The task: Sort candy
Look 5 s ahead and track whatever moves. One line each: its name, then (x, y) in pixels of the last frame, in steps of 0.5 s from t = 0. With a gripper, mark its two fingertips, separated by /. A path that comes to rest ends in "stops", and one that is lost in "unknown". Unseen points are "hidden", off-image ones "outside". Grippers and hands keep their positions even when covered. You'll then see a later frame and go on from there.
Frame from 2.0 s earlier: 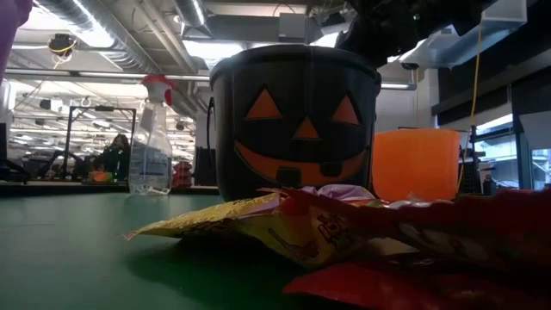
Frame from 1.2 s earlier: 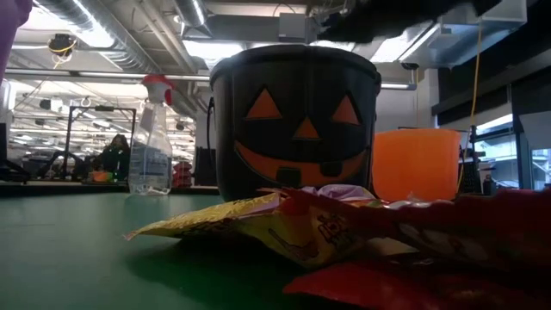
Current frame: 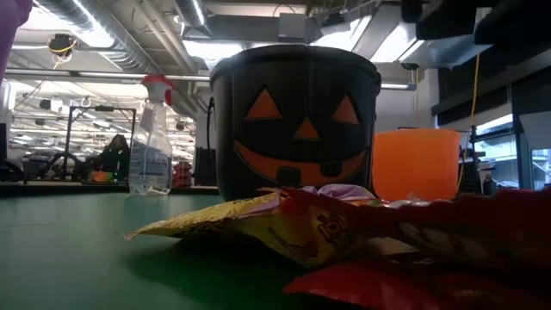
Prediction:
red and white candy packet: (412, 208) (408, 208) (412, 207) (451, 205) hidden hidden hidden hidden hidden hidden hidden
red Skittles packet: (443, 228) (443, 228) (444, 229) (449, 232) (449, 232) (449, 232) (449, 232) (449, 232) (449, 232) (446, 233) (407, 207)
red Skittles packet: (418, 288) (418, 288) (418, 287) (421, 287) (422, 287) (422, 287) (422, 287) (422, 287) (422, 287) (422, 288) (424, 275)
robot's right gripper: (478, 17)/(421, 19) (515, 119)/(392, 100) (480, 260)/(384, 220) (466, 236)/(450, 232) outside/(408, 0) outside (294, 11)/(291, 20) outside outside outside/(391, 219) (531, 295)/(398, 250)

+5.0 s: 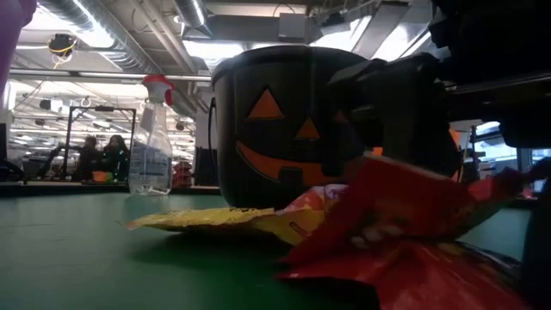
red Skittles packet: (405, 208) (435, 189) (442, 188) (441, 125) (474, 30) hidden hidden (402, 82) (406, 116) hidden hidden
red Skittles packet: (422, 276) (450, 269) (459, 267) (470, 265) stops
robot's right gripper: (533, 301)/(395, 252) (531, 209)/(428, 195) (509, 211)/(460, 204) (487, 146)/(460, 145) outside outside outside (399, 76)/(401, 77) (403, 120)/(406, 121) (389, 89)/(392, 95) (414, 4)/(408, 16)

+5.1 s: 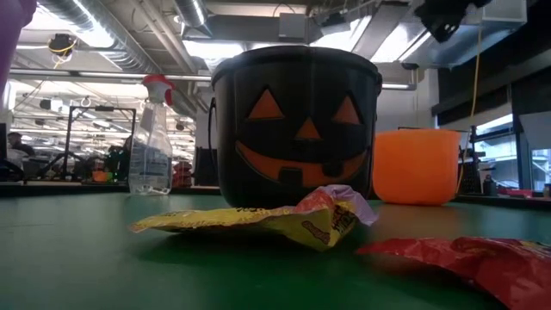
black jack-o'-lantern bucket: (296, 129) (296, 129) (296, 129) (293, 129) (286, 134) (285, 139) stops
yellow and purple candy packet: (319, 218) (319, 218) (319, 218) (319, 218) (321, 219) (336, 215) hidden hidden hidden hidden hidden
yellow and purple candy packet: (207, 220) (207, 220) (207, 220) (207, 220) (199, 214) (196, 214) (197, 218) (195, 223) stops
robot's right gripper: outside/(419, 3) outside outside (393, 14)/(323, 49) (342, 213)/(305, 194) (362, 223)/(341, 215) (387, 82)/(376, 88) outside outside outside outside

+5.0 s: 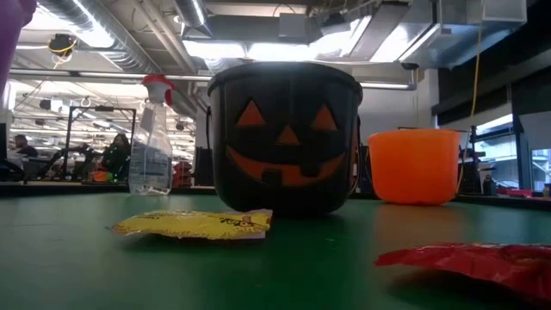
purple bucket: (10, 31) (10, 31) (10, 31) (10, 31) (10, 31) (10, 31) (10, 31) (10, 31) (10, 28) (10, 17) hidden
robot's left gripper: outside outside outside outside outside outside outside outside (206, 31)/outside (188, 179)/(153, 178) (179, 145)/(148, 141)

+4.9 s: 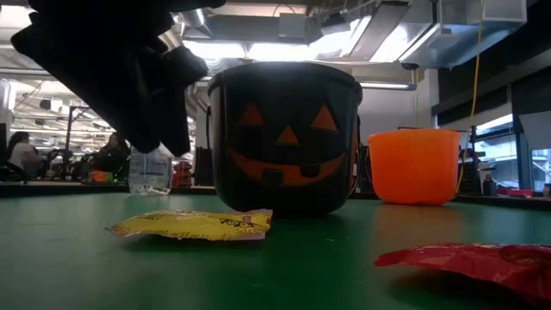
black jack-o'-lantern bucket: (285, 139) (285, 139) (285, 139) (285, 139) (295, 138) (312, 136) (319, 135) stops
yellow and purple candy packet: (194, 225) (194, 225) (194, 225) (194, 225) (194, 225) (194, 225) (194, 225) (194, 225) (195, 227) (210, 213) (219, 205)
robot's left gripper: (183, 153)/(150, 149) (180, 107)/(156, 100) outside outside outside outside outside outside stops
robot's right gripper: outside outside outside outside (229, 38)/(229, 63) outside outside (190, 140)/(165, 130) (212, 227)/(186, 206) (202, 219)/(198, 215) (193, 94)/(193, 95)

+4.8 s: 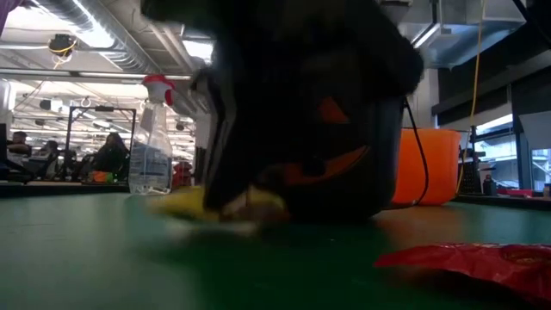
robot's right gripper: (215, 190)/(213, 189) outside outside outside outside outside outside outside outside outside outside

